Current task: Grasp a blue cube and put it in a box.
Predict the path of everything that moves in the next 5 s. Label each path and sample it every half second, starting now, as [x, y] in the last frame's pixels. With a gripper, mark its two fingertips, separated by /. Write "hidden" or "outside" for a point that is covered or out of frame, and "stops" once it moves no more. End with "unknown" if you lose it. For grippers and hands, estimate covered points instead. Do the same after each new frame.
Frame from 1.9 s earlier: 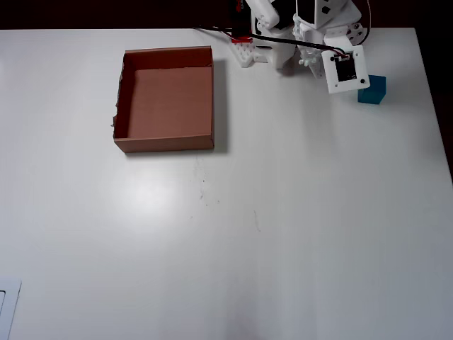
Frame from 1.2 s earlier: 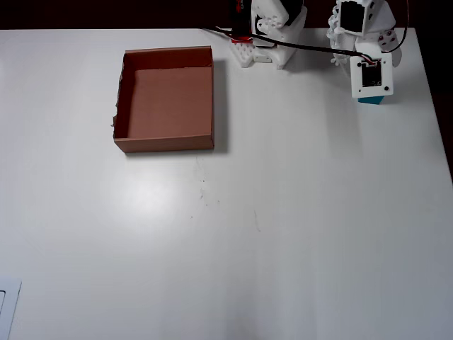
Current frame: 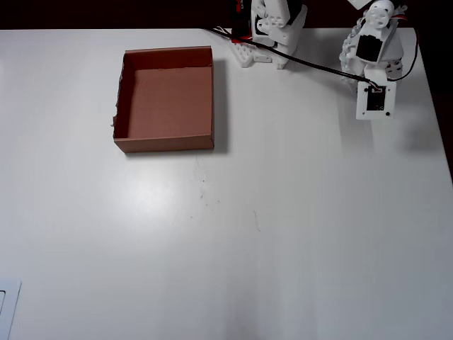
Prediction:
blue cube: [372, 89] [369, 90] [368, 90] [365, 89] [366, 90] [367, 90] [365, 90] [362, 90] [352, 92] [329, 98] [295, 104]
gripper: [359, 95]/[376, 101] [359, 94]/[367, 97] [359, 93]/[363, 95] [356, 91]/[361, 93] [359, 92]/[370, 96] [356, 93]/[366, 97] [357, 92]/[360, 93] [355, 90]/[358, 91] [348, 91]/[351, 92] [319, 101]/[322, 103] [283, 106]/[285, 108]

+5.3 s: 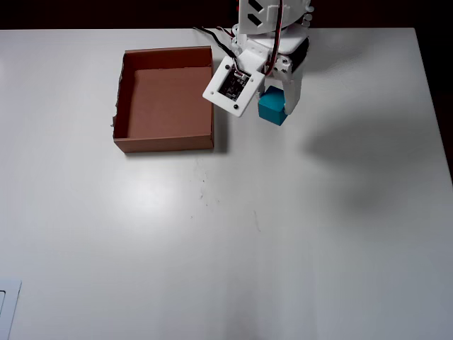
blue cube: [273, 106] [232, 99] [190, 85] [172, 86] [174, 96] [179, 101] stops
gripper: [261, 105]/[262, 107] [222, 95]/[222, 97] [184, 78]/[183, 80] [164, 77]/[163, 78] [171, 90]/[170, 91] [174, 95]/[173, 97] [177, 95]/[168, 114] [177, 89]/[165, 112] [170, 82]/[167, 90] [227, 72]/[227, 72] [260, 74]/[260, 74]

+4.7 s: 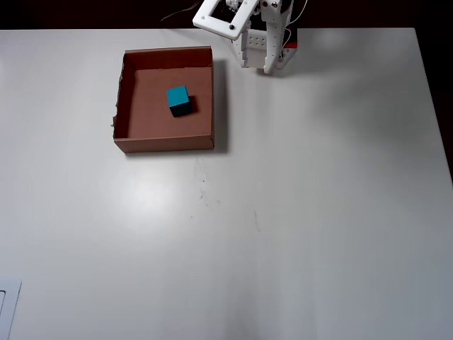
gripper: [245, 70]/[245, 70] [266, 78]/[266, 78] [274, 80]/[274, 80] [258, 87]/[258, 87] [241, 90]/[241, 90] [234, 100]/[234, 100] [228, 106]/[228, 106] [226, 106]/[226, 107] stops

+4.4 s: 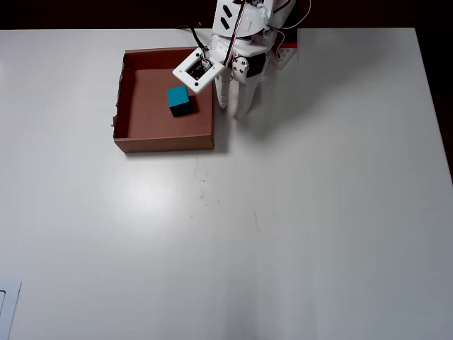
gripper: [225, 107]/[225, 107] [225, 107]/[226, 109] [225, 108]/[226, 111] [225, 108]/[227, 113] [225, 108]/[228, 114] [225, 108]/[228, 114] [226, 108]/[229, 114] [244, 124]/[249, 128] [263, 121]/[270, 125] [266, 118]/[274, 122] [266, 118]/[274, 122]

